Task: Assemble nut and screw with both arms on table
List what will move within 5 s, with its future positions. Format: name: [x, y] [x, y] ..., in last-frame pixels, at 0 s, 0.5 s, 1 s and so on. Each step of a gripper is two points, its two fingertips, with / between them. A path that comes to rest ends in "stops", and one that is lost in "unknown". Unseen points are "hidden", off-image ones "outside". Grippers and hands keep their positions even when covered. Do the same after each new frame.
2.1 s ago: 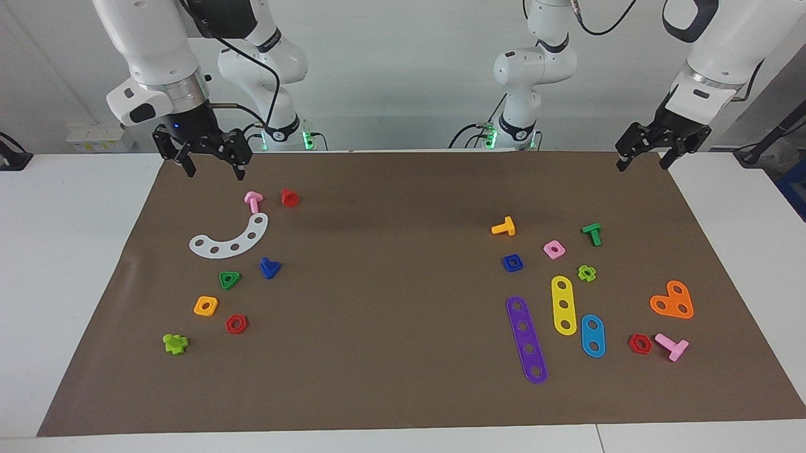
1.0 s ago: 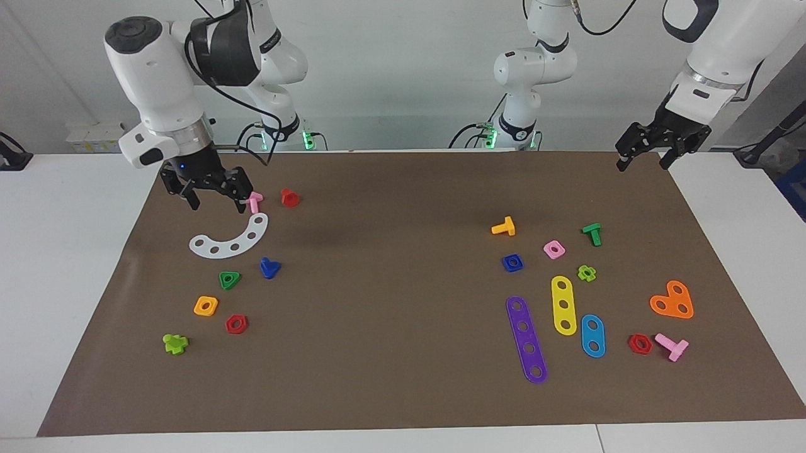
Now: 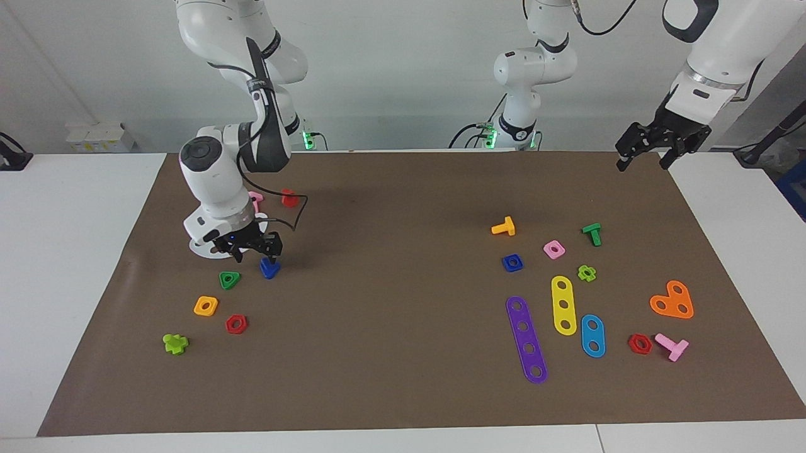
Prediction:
blue screw: [270, 268] [270, 268] [270, 268] [270, 268] [299, 264] [376, 258] [410, 258] stops
robot's right gripper: [240, 259]/[271, 260] [250, 263]/[277, 264] [254, 264]/[275, 265] [262, 265]/[269, 265] [311, 257]/[318, 258] [376, 253]/[383, 254] [407, 254]/[414, 255] [400, 255]/[409, 256] [381, 251]/[415, 257] [327, 236]/[364, 245] [246, 213]/[284, 221]

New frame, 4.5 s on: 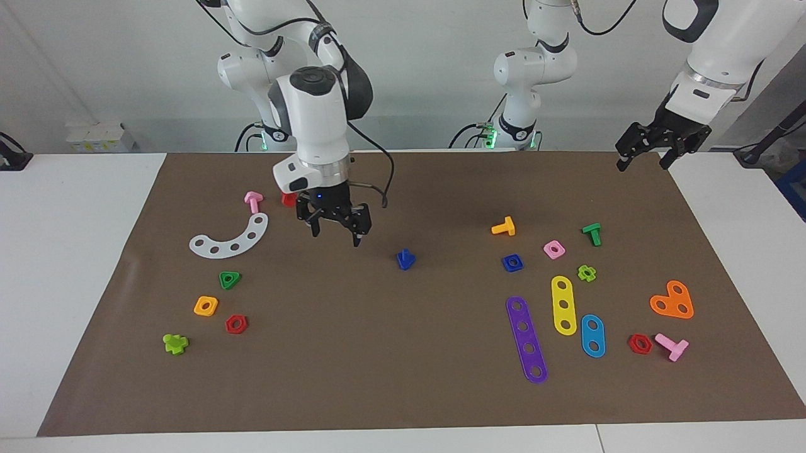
robot's left gripper: [624, 167]/[664, 165] [624, 167]/[664, 165] [624, 167]/[664, 165] [624, 167]/[664, 165] [624, 167]/[664, 165] [620, 167]/[661, 165] [600, 174]/[640, 173] [540, 233]/[575, 229] [524, 261]/[553, 257] [507, 265]/[531, 262] [505, 266]/[526, 263]
robot's right gripper: [321, 235]/[358, 244] [240, 210]/[278, 218] [192, 185]/[235, 191] [180, 176]/[226, 179] stops

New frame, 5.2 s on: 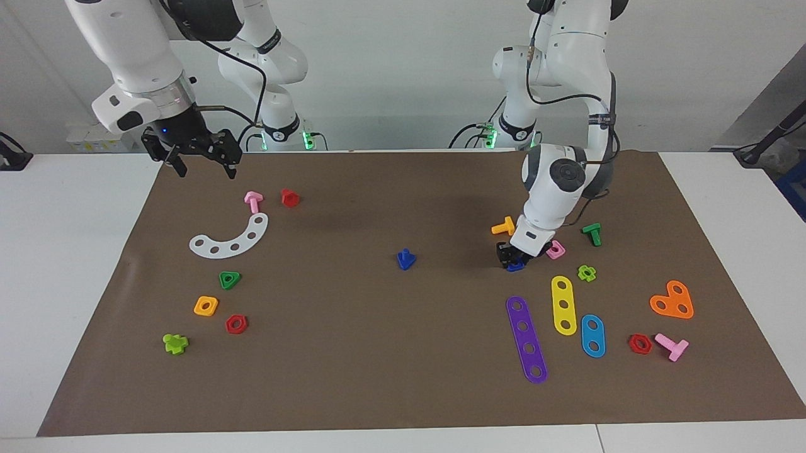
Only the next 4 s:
blue square nut: [514, 263] [512, 264] [461, 257] [415, 250] [409, 250] stops
robot's left gripper: [506, 266]/[523, 263] [507, 270]/[522, 267] [451, 264]/[467, 260] [402, 254]/[418, 251] [397, 254]/[413, 251] [398, 257]/[421, 252] [429, 270]/[460, 259] [554, 246]/[588, 235] [603, 202]/[639, 194]

